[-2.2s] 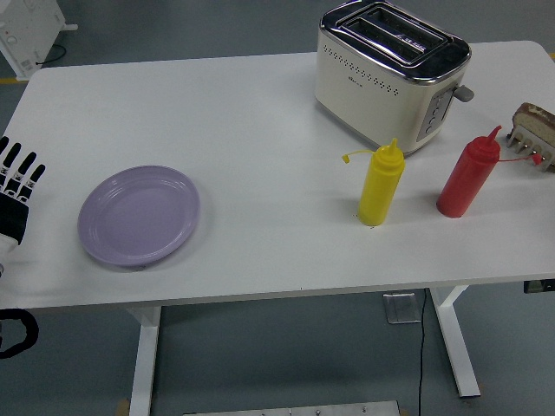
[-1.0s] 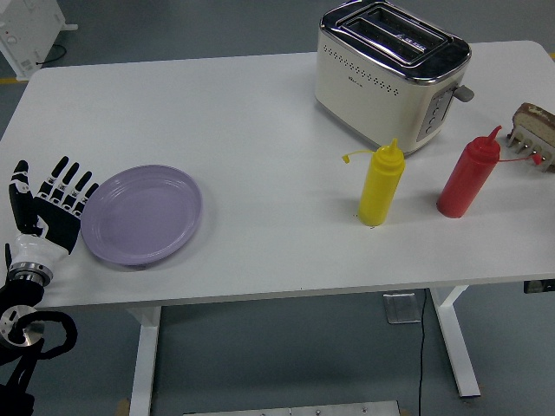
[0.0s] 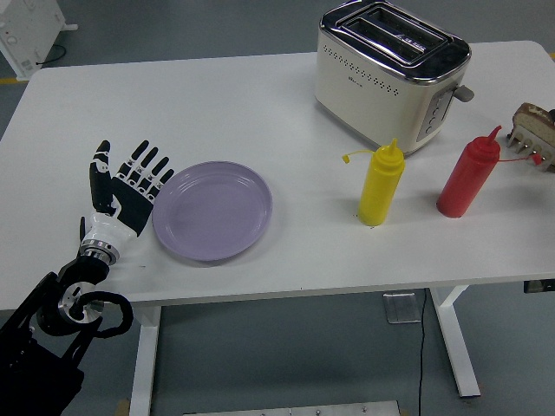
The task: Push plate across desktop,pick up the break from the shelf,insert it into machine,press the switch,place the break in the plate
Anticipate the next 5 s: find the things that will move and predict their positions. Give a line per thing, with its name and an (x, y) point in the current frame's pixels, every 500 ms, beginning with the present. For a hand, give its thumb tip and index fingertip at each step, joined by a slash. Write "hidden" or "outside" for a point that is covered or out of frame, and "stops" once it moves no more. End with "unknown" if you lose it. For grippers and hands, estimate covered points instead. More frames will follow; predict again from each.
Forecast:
purple plate: (212, 211) (236, 217) (248, 219) (252, 218) stops
slice of bread: (538, 133) (538, 133) (538, 133) (539, 131) (537, 125) (540, 106) (538, 49) (514, 9) (467, 1) (437, 2) (411, 3)
left robot hand: (106, 142)/(146, 142) (137, 134)/(176, 135) (151, 134)/(190, 136) (155, 136)/(194, 139) (158, 136)/(196, 139) (145, 125)/(186, 127) (83, 117)/(129, 112) (14, 121)/(43, 109) (0, 127)/(10, 113) stops
right robot hand: (551, 114)/(553, 97) (540, 128)/(553, 108) (538, 128)/(553, 109) (540, 124)/(553, 105) (548, 114)/(553, 94) outside outside outside outside outside outside

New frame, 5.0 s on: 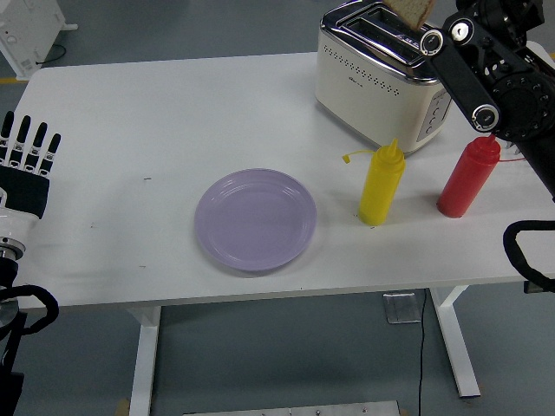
slice of bread: (411, 3) (399, 6) (400, 12) (402, 18) (398, 23) (388, 30) (375, 42) stops
right robot hand: outside outside outside (406, 1)/(417, 0) (399, 3)/(410, 0) (393, 3)/(406, 0) outside outside (500, 1)/(498, 0) (504, 28)/(499, 22) (501, 56)/(494, 48)

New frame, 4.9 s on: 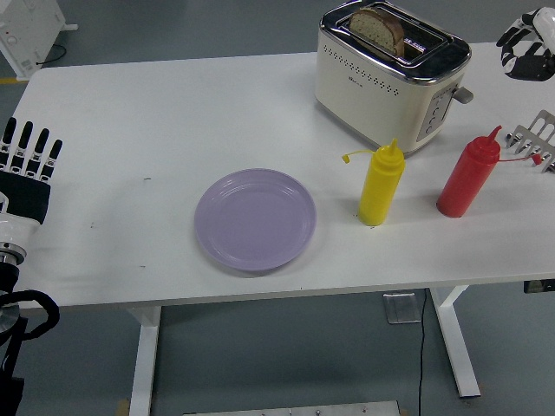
slice of bread: (375, 42) (375, 42) (375, 42) (375, 43) (375, 46) (375, 50) (375, 55) (375, 50) (375, 45) stops
grey toaster lever: (463, 95) (463, 95) (463, 95) (462, 97) (459, 102) (457, 107) (454, 114) (457, 106) (461, 99) stops
right robot hand: (505, 52)/(498, 44) (488, 71)/(480, 64) (473, 90)/(463, 84) (465, 101)/(454, 95) (463, 107)/(451, 100) (463, 112)/(449, 106) (460, 117)/(447, 112) (467, 108)/(457, 99) (484, 81)/(476, 73) (501, 51)/(494, 42) (519, 7)/(514, 0)

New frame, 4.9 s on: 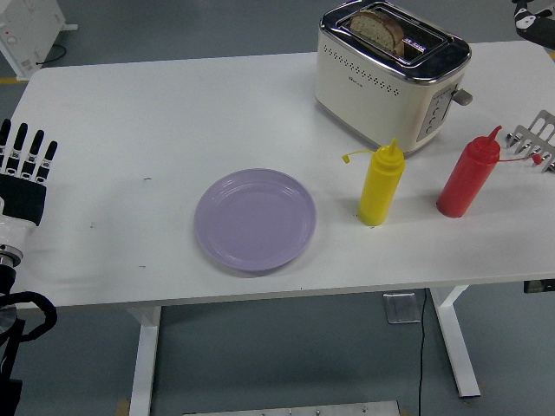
left robot hand: (0, 134)/(7, 120) (0, 135)/(8, 121) (0, 133)/(7, 120) (0, 132)/(6, 118) (0, 131)/(4, 117) (0, 129)/(1, 115) stops
right robot hand: (518, 9)/(512, 0) (524, 0)/(519, 0) (552, 0)/(546, 0) (526, 0)/(525, 0) (488, 0)/(491, 0) (416, 0)/(420, 0) (397, 0)/(403, 0) (388, 2)/(392, 0) (379, 16)/(388, 1) (371, 29)/(385, 6) (367, 37)/(382, 12)

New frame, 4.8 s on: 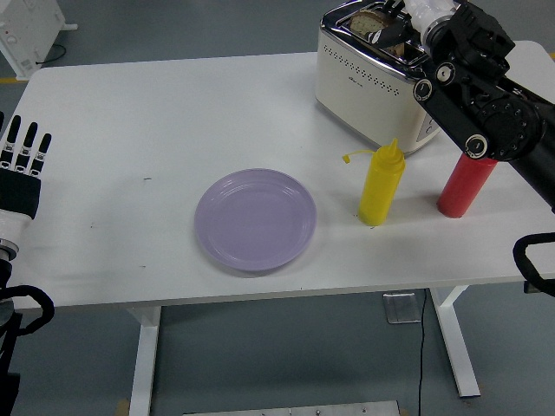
slice of bread: (375, 43) (375, 43) (376, 41) (379, 29) (392, 8) hidden hidden (260, 69) (241, 164) (239, 195) (248, 197)
right robot hand: (366, 38)/(382, 11) (370, 37)/(382, 12) (373, 33)/(382, 11) (377, 18)/(386, 3) (391, 2)/(401, 0) outside outside (258, 46)/(257, 38) (234, 129)/(229, 111) (233, 161)/(230, 145) (244, 165)/(240, 149)

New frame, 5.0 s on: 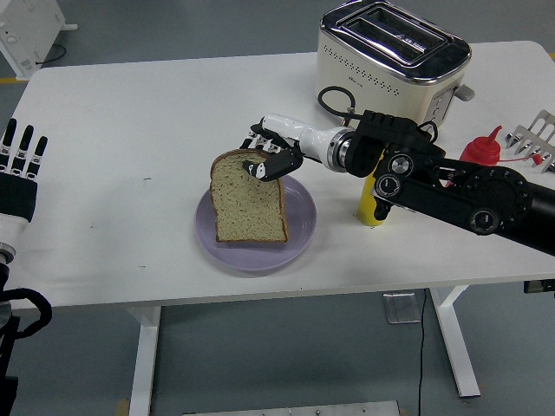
right robot hand: (244, 165)/(240, 149) (245, 169)/(241, 152) (241, 168)/(241, 150) (231, 141)/(241, 120) (231, 39)/(242, 22) outside outside outside outside outside outside

